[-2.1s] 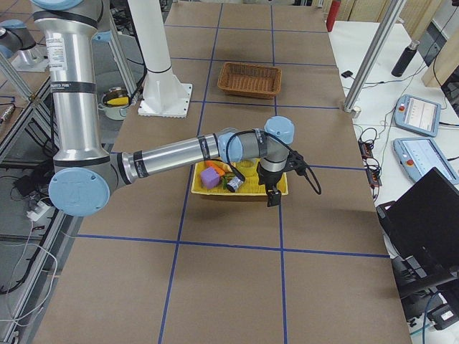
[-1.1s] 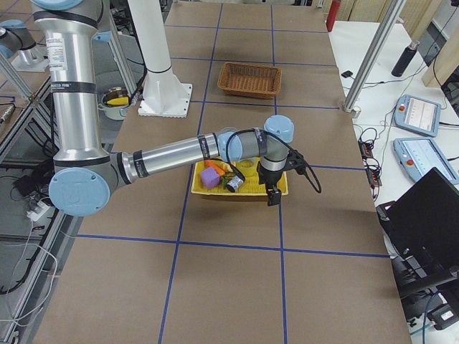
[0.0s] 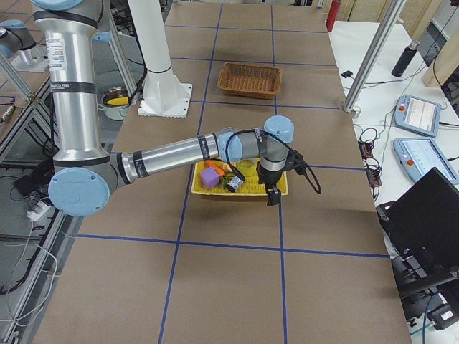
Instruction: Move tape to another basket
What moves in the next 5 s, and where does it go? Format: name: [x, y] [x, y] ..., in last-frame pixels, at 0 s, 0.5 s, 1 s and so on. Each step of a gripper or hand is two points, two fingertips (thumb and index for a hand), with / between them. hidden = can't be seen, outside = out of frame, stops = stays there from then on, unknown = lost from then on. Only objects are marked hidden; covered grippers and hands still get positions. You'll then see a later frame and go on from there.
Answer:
robot's right gripper: [261, 184]/[270, 204] [261, 184]/[269, 204] [260, 185]/[268, 205] [260, 185]/[268, 205] [259, 182]/[267, 202] [257, 166]/[263, 185] [251, 155]/[257, 173] [249, 155]/[256, 171] [247, 158]/[254, 173] [248, 164]/[253, 176] [250, 167]/[251, 171]

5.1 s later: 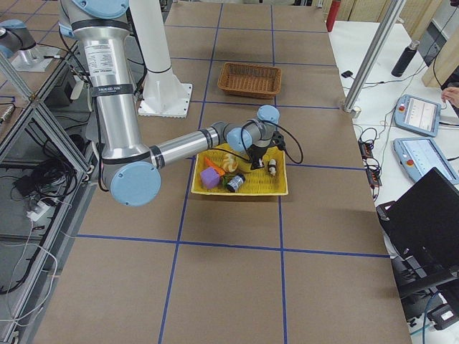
yellow tape roll: [246, 165] [248, 139] [250, 113] [246, 90] [234, 71] [235, 63] [236, 54] [237, 45] [235, 42] [233, 39] [229, 38]
black water bottle: [405, 59] [405, 60] [405, 60] [418, 71] [447, 95] hidden hidden hidden hidden hidden hidden
human hand: [445, 101]/[442, 97] [430, 82]/[430, 77] [414, 63]/[418, 56] [406, 52]/[412, 45] outside outside outside outside outside outside outside
robot's left gripper: outside/[260, 4] outside/[261, 4] [265, 3]/[263, 7] [267, 13]/[267, 14] [269, 23]/[270, 20] [266, 29]/[269, 24] [252, 38]/[257, 28] [244, 37]/[249, 23] [235, 38]/[241, 21] [232, 35]/[237, 17] [231, 35]/[236, 17]
robot's right gripper: [250, 165]/[252, 168] [255, 146]/[255, 150] [253, 117]/[253, 121] [242, 93]/[241, 97] [235, 81]/[234, 85] [237, 69]/[236, 73] [239, 59]/[237, 63] [234, 52]/[232, 55] [232, 46]/[230, 49] [227, 45]/[225, 48] [220, 41]/[217, 44]

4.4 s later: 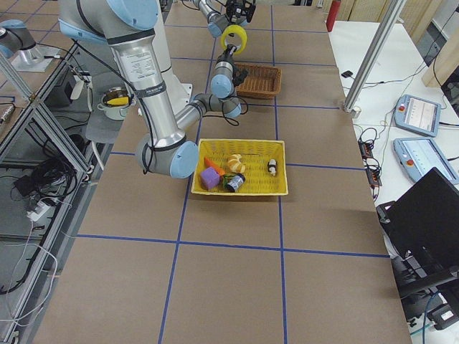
yellow tape roll: [234, 39] [230, 38] [226, 37] [226, 37] [229, 39] [234, 44] [241, 53] [245, 53] [248, 52] [251, 55] [253, 58]
robot's left gripper: [232, 35]/[237, 17] [231, 35]/[237, 16] [230, 34]/[234, 22] [231, 31]/[233, 27] [232, 32]/[233, 28] [236, 41]/[238, 37] [243, 51]/[243, 49] [246, 58]/[246, 57] [249, 57]/[249, 58] [251, 54]/[251, 55] [254, 61]/[254, 62]
robot's right gripper: [229, 45]/[226, 49] [221, 41]/[218, 45] [219, 42]/[216, 45] [224, 42]/[218, 49] [233, 42]/[222, 56] [239, 58]/[232, 76] [250, 89]/[248, 109] [261, 125]/[262, 146] [267, 162]/[273, 183] [269, 186]/[277, 207] [274, 199]/[285, 220]

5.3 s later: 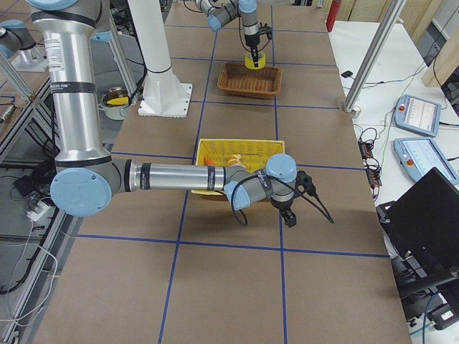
yellow tape roll: [255, 60] [256, 65] [257, 70] [256, 74] [254, 77] stops
black water bottle: hidden hidden hidden hidden hidden hidden hidden [451, 87] [437, 80] [422, 74] [421, 73]
robot's left gripper: [256, 65]/[256, 67] [258, 72]/[259, 74] [258, 75]/[259, 78] [257, 80]/[258, 82] [255, 83]/[255, 85] [255, 82]/[256, 86] [256, 73]/[257, 82] [259, 49]/[257, 58] [267, 20]/[263, 28] outside/[264, 7] outside/[264, 3]
robot's right gripper: [276, 202]/[287, 222] [277, 197]/[288, 218] [275, 192]/[286, 212] [275, 192]/[286, 212] [275, 192]/[286, 212] [275, 192]/[286, 212] [276, 191]/[287, 212] [277, 191]/[287, 211] [277, 191]/[288, 211] [279, 194]/[289, 215] [277, 197]/[287, 219]

